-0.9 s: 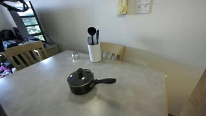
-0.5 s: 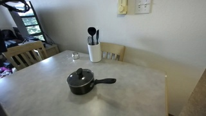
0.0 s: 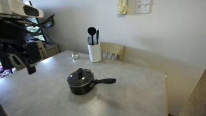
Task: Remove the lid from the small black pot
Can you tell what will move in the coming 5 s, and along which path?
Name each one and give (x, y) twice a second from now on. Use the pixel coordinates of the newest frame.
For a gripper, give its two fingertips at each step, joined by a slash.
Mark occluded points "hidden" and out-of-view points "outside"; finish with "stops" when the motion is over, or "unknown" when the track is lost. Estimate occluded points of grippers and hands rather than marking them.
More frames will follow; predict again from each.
gripper: (32, 72)/(9, 69) (46, 73)/(24, 70) (66, 69)/(49, 68) (73, 70)/(59, 67) (75, 69)/(60, 68) (83, 68)/(68, 70) (87, 68)/(73, 70) (88, 72)/(74, 74) (87, 74)/(73, 75) (85, 75)/(75, 75) (85, 75)/(79, 75)

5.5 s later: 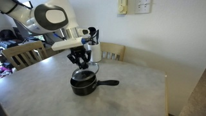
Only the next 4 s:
glass lid with black knob: (85, 72) (76, 67) (68, 64) (69, 71) (64, 67) (58, 68) (54, 70) (52, 72) (52, 72)
gripper: (87, 68)/(82, 69) (78, 63)/(72, 64) (70, 61)/(66, 62) (70, 69)/(67, 68) (65, 65)/(64, 64) (56, 67)/(58, 65) (52, 69)/(55, 67) (56, 71)/(60, 66) (66, 60)/(67, 56)

